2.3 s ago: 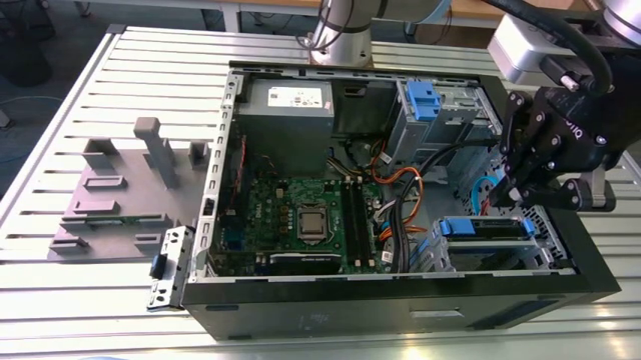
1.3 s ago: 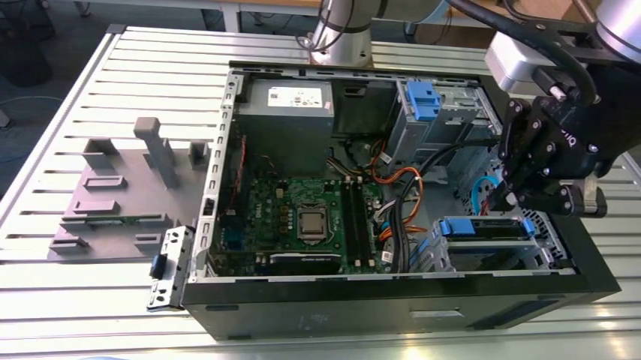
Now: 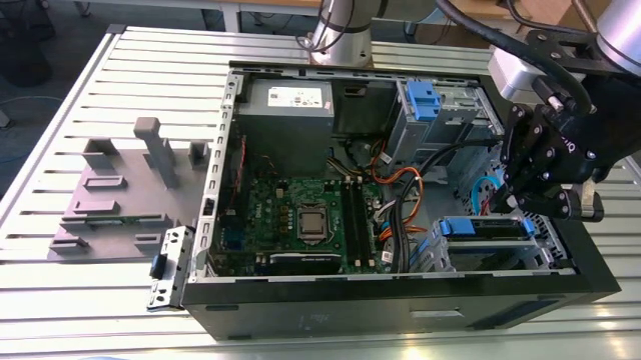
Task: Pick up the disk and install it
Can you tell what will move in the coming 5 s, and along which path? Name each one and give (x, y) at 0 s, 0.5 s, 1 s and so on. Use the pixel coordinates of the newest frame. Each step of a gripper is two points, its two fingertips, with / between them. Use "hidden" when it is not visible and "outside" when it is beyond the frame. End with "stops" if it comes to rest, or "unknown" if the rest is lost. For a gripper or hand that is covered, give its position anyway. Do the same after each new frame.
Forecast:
gripper: (498, 206)/(498, 207) (496, 205)/(496, 206) (497, 206)/(497, 206) (501, 206)/(501, 207) (504, 207)/(504, 207) (507, 207)/(507, 207) (511, 207)/(511, 207) (512, 207)/(512, 208) (513, 207)/(513, 208) (516, 207)/(516, 208) (521, 207)/(521, 208)

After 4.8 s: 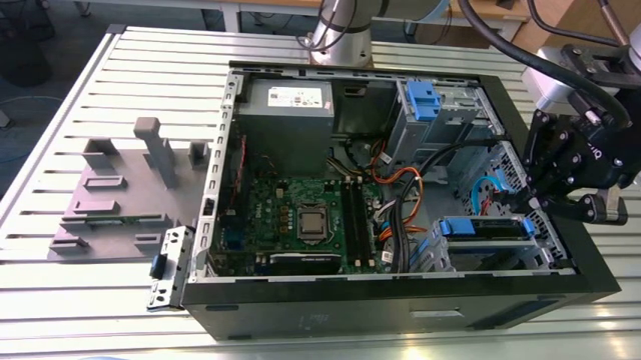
gripper: (519, 207)/(519, 208) (524, 207)/(525, 208) (529, 207)/(529, 207) (532, 207)/(532, 208) (538, 207)/(538, 207) (543, 207)/(543, 207) (547, 207)/(548, 207) (552, 207)/(552, 207) (556, 207)/(556, 207) (559, 207)/(559, 207) (561, 207)/(562, 207)

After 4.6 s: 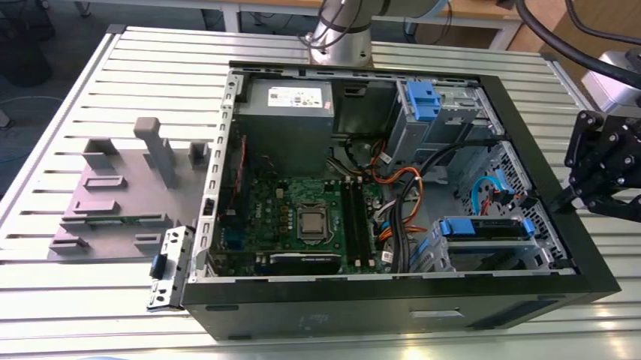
gripper: (559, 207)/(559, 207) (562, 207)/(562, 207) (564, 207)/(565, 207) (567, 207)/(567, 207) (570, 207)/(570, 207) (572, 207)/(573, 207) (575, 207)/(576, 207) (578, 207)/(578, 207) (581, 207)/(581, 207) stops

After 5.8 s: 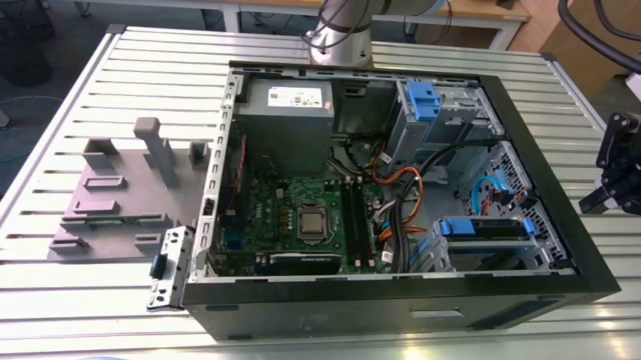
gripper: (589, 207)/(590, 208) (592, 207)/(592, 208) (595, 207)/(595, 208) (597, 207)/(597, 208) (600, 207)/(600, 208) (602, 207)/(602, 208) (604, 207)/(604, 208) (607, 207)/(607, 208) (609, 207)/(609, 208) stops

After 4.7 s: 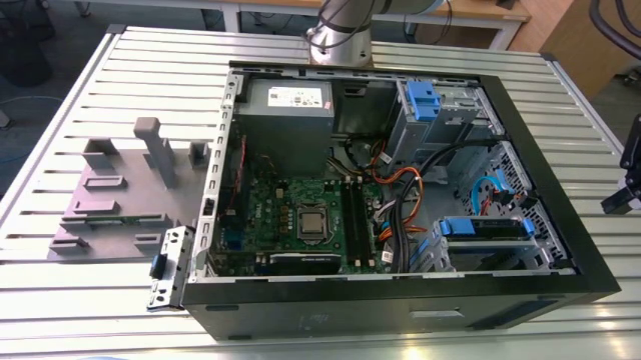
gripper: (612, 207)/(612, 208) (614, 207)/(614, 208) (616, 208)/(616, 208) (618, 208)/(618, 208) (620, 208)/(620, 208) (622, 208)/(622, 208) (622, 208)/(623, 208) (614, 208)/(615, 209) (596, 208)/(597, 209) (577, 209)/(578, 209) (559, 210)/(559, 210)

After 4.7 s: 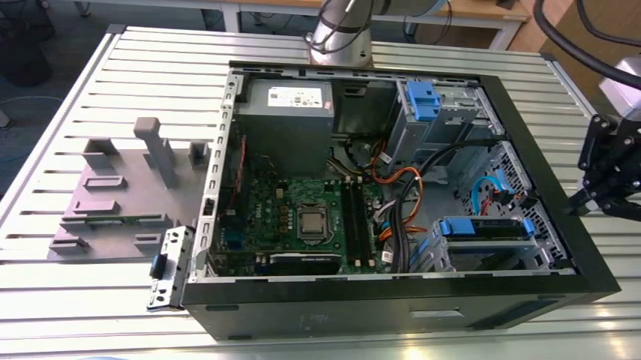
gripper: (570, 209)/(570, 210) (554, 210)/(554, 210) (553, 210)/(553, 210) (551, 210)/(551, 210) (551, 209)/(552, 211) (547, 202)/(555, 219) (546, 200)/(555, 220) (537, 197)/(545, 216) (530, 188)/(538, 207) (527, 189)/(535, 207) (525, 190)/(533, 208)

